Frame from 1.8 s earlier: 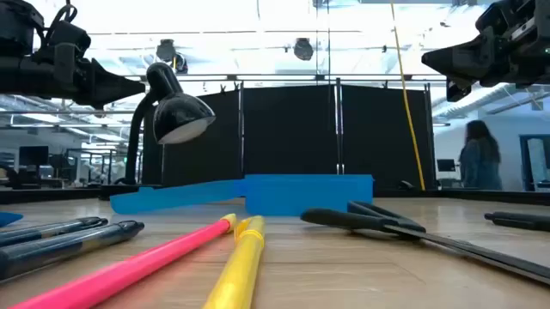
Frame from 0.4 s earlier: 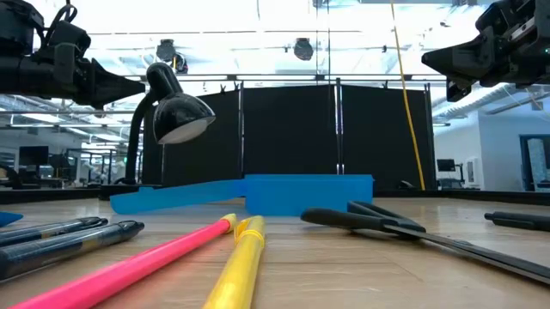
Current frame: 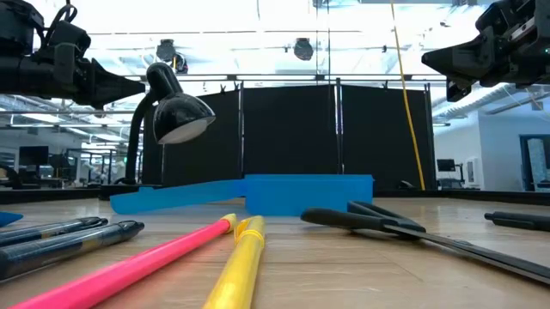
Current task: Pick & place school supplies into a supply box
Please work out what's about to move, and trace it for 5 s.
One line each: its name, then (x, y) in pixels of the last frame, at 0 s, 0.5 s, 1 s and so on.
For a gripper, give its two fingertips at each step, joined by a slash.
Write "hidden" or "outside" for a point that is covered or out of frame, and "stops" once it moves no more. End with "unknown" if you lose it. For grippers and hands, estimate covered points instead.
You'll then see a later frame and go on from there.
red pencil with blue cap: (7, 219) (7, 219) (7, 219) (7, 219) (7, 219) (7, 219) (7, 219) (6, 219) (3, 221) (7, 217) (31, 151)
robot's left gripper: (146, 89)/(146, 88) (146, 89)/(146, 88) (146, 89)/(146, 87) (144, 65)/(143, 62) (135, 79)/(136, 75) (20, 105)/(26, 104) outside/(11, 173) outside/(28, 213) outside outside (51, 181)/(52, 181)
robot's right gripper: (429, 67)/(429, 67) (429, 67)/(429, 67) (429, 65)/(429, 65) (429, 62)/(429, 62) (429, 63)/(429, 63) (429, 66)/(429, 66) (429, 55)/(429, 55) stops

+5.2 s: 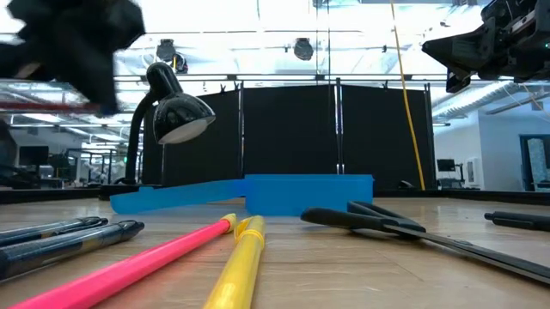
red pencil with blue cap: (47, 107) (215, 51) (290, 130) (286, 165) hidden hidden hidden hidden hidden hidden hidden
robot's left gripper: (118, 117)/(120, 116) (257, 64)/(258, 63) (302, 127)/(303, 125) (297, 160)/(297, 159) (287, 165)/(289, 164) (288, 191)/(289, 191) (290, 201)/(293, 200) (290, 193)/(307, 185) (284, 70)/(290, 62) (162, 17)/(162, 17) (155, 52)/(155, 52)
robot's right gripper: (429, 55)/(429, 55) (429, 55)/(429, 55) (429, 56)/(429, 56) (429, 56)/(429, 56) (429, 56)/(429, 56) (429, 56)/(429, 56) (429, 57)/(429, 57) (428, 58)/(428, 58) (428, 62)/(428, 62) (427, 67)/(427, 67) (428, 88)/(428, 88)

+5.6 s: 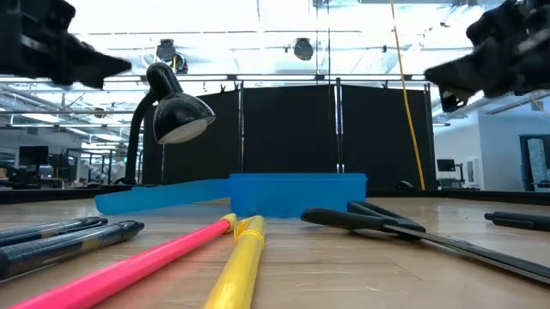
black scissors: (411, 233) (411, 233) (411, 233) (411, 233) (411, 233) (412, 233) (418, 233) (458, 228) (498, 223) (443, 137) (303, 86)
robot's left gripper: (132, 65)/(132, 65) (140, 78)/(139, 78) (140, 64)/(139, 64) (139, 54)/(139, 55) (140, 55)/(139, 56) (140, 57)/(139, 57) (140, 57)/(139, 57) (140, 63)/(140, 63) stops
robot's right gripper: (431, 58)/(431, 58) outside (326, 33)/(326, 33) (321, 151)/(331, 155) (343, 164)/(379, 174) (338, 199)/(373, 208) (378, 239)/(409, 243) (512, 271)/(532, 263) (476, 263)/(482, 262) (379, 132)/(386, 136) (296, 79)/(301, 83)

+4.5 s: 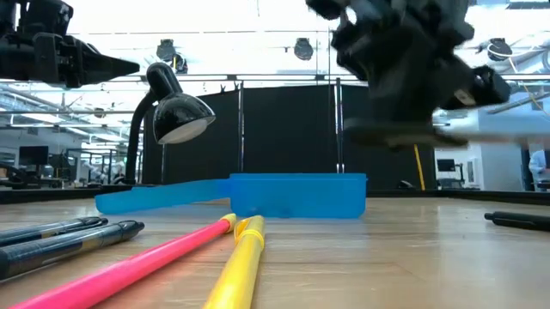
black scissors: (443, 137) (303, 86) hidden hidden hidden hidden hidden hidden hidden hidden hidden
robot's left gripper: (140, 67)/(139, 67) (140, 67)/(139, 66) (140, 70)/(139, 69) (140, 67)/(139, 66) (140, 68)/(139, 67) (140, 74)/(139, 73) (140, 77)/(139, 76) (139, 82)/(138, 81) (140, 69)/(139, 68) (141, 84)/(140, 84) (141, 106)/(141, 106)
robot's right gripper: (379, 132)/(386, 136) (296, 79)/(301, 83) (302, 126)/(303, 126) (308, 169)/(309, 169) (313, 181)/(314, 182) (314, 182)/(319, 183) (303, 168)/(317, 172) (314, 31)/(315, 31) (323, 44)/(323, 44) (372, 78)/(372, 78) (388, 105)/(388, 105)

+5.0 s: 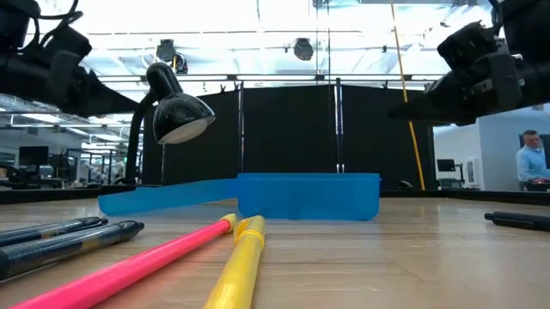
pink marker: hidden hidden hidden hidden hidden hidden hidden hidden (78, 156) (232, 54) (295, 119)
robot's left gripper: (141, 106)/(141, 106) (143, 44)/(143, 44) outside outside outside outside outside outside outside (236, 59)/(241, 55) (295, 132)/(297, 130)
robot's right gripper: (388, 105)/(388, 105) (405, 93)/(405, 93) (409, 90)/(409, 90) (418, 68)/(418, 68) (418, 59)/(418, 59) (418, 59)/(418, 59) (418, 59)/(418, 59) (418, 63)/(418, 63) stops

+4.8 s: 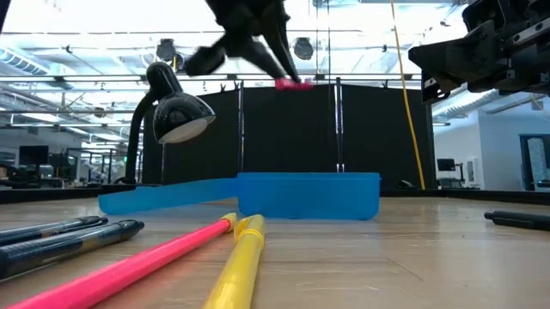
pink marker: (294, 84) (297, 171) (280, 178) (280, 193) (297, 199) stops
robot's left gripper: (297, 88)/(300, 86) (300, 175)/(304, 173) (283, 185)/(288, 183) (281, 185)/(289, 183) (299, 172)/(309, 167) outside outside (151, 66)/(150, 66) (154, 75)/(153, 74) (160, 80)/(159, 80) (161, 81)/(159, 80)
robot's right gripper: (419, 64)/(419, 64) (420, 74)/(420, 74) (419, 72)/(419, 72) (420, 72)/(420, 72) (420, 75)/(420, 75) (426, 72)/(426, 72) (443, 43)/(443, 43) (418, 55)/(418, 55) (345, 81)/(345, 81) (322, 142)/(322, 142) (304, 136)/(294, 136)

